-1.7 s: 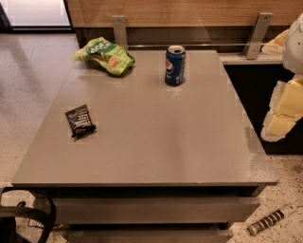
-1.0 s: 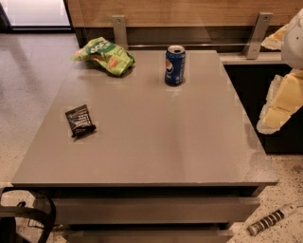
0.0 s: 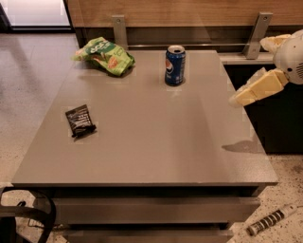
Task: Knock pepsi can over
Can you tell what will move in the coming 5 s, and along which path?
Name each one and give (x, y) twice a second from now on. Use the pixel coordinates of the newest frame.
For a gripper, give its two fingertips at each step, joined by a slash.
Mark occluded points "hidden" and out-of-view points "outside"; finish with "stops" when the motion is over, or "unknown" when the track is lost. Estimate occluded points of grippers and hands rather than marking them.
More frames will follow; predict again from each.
robot gripper with yellow fingers: (232, 102)/(261, 42) (223, 85)/(257, 30) (214, 67)/(253, 19) (198, 63)/(234, 22) (185, 63)/(214, 28) (178, 69)/(206, 40) (174, 71)/(201, 46) (170, 72)/(193, 51) (169, 67)/(176, 57) (168, 67)/(174, 57) (166, 66)/(173, 56)

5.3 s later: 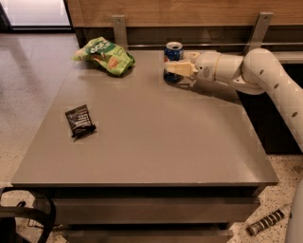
blue Pepsi can: (174, 62) (178, 54) (183, 49) (187, 47) (192, 45) (190, 53) (190, 60) (190, 69) (188, 73) (186, 77) (186, 79)
robot gripper with yellow fingers: (166, 66)/(172, 56) (170, 59)/(176, 49) (175, 55)/(179, 46) (179, 54)/(182, 44) (183, 52)/(185, 43) (182, 60)/(184, 51) (183, 68)/(185, 58) (183, 76)/(186, 66) (181, 81)/(185, 70) (179, 85)/(184, 74) (178, 86)/(184, 75)

